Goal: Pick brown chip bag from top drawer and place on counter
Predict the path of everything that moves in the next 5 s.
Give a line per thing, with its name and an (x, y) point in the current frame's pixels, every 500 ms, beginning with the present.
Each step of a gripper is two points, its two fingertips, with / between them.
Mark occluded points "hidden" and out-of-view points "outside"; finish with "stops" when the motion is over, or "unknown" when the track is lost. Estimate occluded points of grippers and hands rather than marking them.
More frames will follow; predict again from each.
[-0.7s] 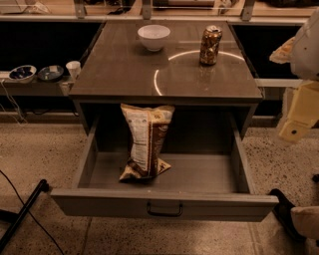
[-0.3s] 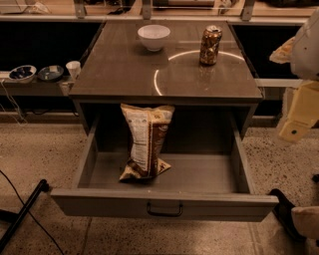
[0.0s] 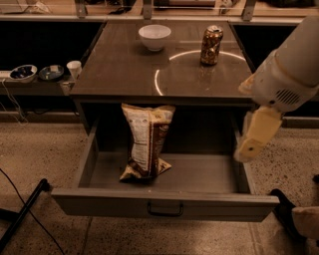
brown chip bag: (146, 142) (146, 142) (146, 142) (146, 142) (145, 142) (143, 141) (135, 143) (128, 146) (133, 144) (145, 137) (167, 117)
robot gripper: (239, 159)/(240, 89) (218, 171)/(223, 108) (205, 171)/(209, 113) (169, 165)/(180, 114) (149, 163)/(163, 119) (137, 163)/(151, 124) (130, 158)/(140, 133) (129, 152)/(133, 141) (139, 144)/(142, 137) (157, 137)/(159, 129) (182, 119)/(184, 111)

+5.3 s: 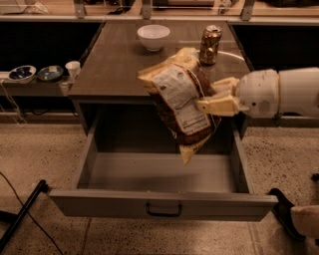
brown chip bag: (181, 100) (182, 70) (173, 49) (147, 49) (120, 48) (113, 53) (118, 60) (122, 63) (127, 65) stops
robot gripper: (197, 105)/(200, 96) (197, 71)/(199, 61) (186, 46)/(186, 35) (157, 44)/(157, 34) (128, 42)/(127, 32) (120, 47)/(120, 37) (125, 53)/(125, 44) (128, 55)/(127, 46) (131, 57)/(130, 47) (135, 60)/(133, 44) (144, 65)/(142, 43)

